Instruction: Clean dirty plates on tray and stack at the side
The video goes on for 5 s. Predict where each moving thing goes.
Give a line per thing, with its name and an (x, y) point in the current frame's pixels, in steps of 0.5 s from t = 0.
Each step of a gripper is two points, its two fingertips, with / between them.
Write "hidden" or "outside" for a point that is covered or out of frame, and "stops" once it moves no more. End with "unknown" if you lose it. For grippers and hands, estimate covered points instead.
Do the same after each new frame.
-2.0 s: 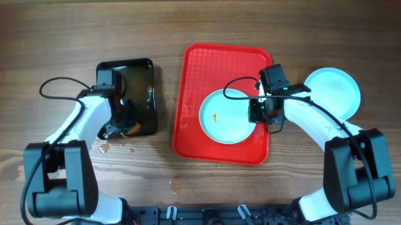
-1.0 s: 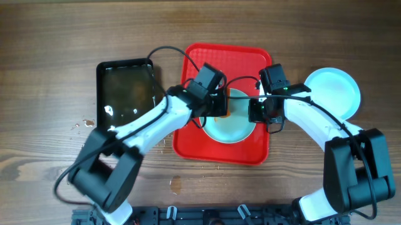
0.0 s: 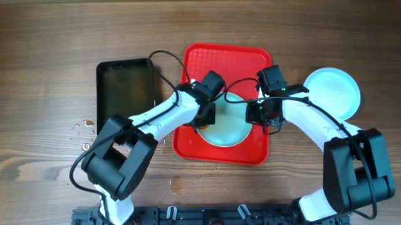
light blue plate: (225, 119) (227, 115) (227, 116) (229, 108) (238, 99) (234, 98) (231, 98) (232, 98) (234, 96) (253, 90) (299, 78)
orange and green sponge: (204, 121) (174, 110) (130, 103) (132, 121) (132, 125) stops
robot's left gripper: (200, 120)/(200, 120) (171, 108)/(171, 108) (128, 100)/(128, 100) (115, 123)/(143, 111) stops
robot's right gripper: (252, 119)/(252, 119) (256, 120)/(256, 120) (252, 118)/(257, 118) (260, 107)/(260, 107) (269, 92)/(269, 92) (250, 96)/(250, 96) (250, 94)/(250, 94) (250, 94)/(250, 94) (252, 92)/(253, 92) (255, 93)/(255, 93) (316, 87)/(317, 87)

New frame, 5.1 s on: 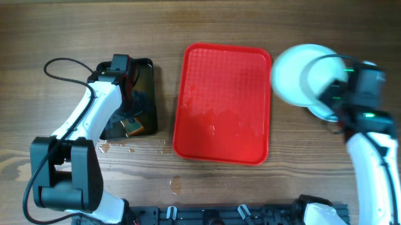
light blue plate: (308, 75) (318, 83) (328, 91) (332, 94) stops
red tray: (222, 104) (222, 104) (222, 104) (222, 104) (224, 99) (230, 96) (234, 96) stops
robot's right gripper: (341, 93)/(341, 93) (357, 110)/(363, 119) (291, 93)/(304, 95) (263, 137)/(275, 139) (264, 132)/(266, 132) (273, 124)/(279, 125) (275, 113)/(287, 114) (260, 109)/(288, 100) (271, 118)/(293, 123) (305, 116)/(338, 119) (290, 114)/(322, 113)

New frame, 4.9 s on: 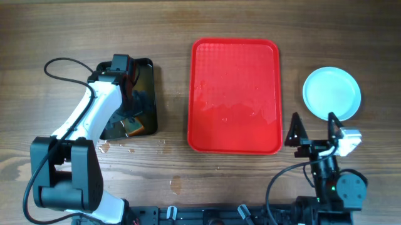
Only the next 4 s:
robot's left gripper: (115, 123)/(143, 111) (115, 123)/(143, 111) (115, 123)/(143, 111) (109, 117)/(141, 104) (94, 111)/(125, 105) (100, 119)/(130, 115) (104, 122)/(133, 117) stops
robot's right gripper: (295, 113)/(328, 113) (284, 115)/(315, 114) stops

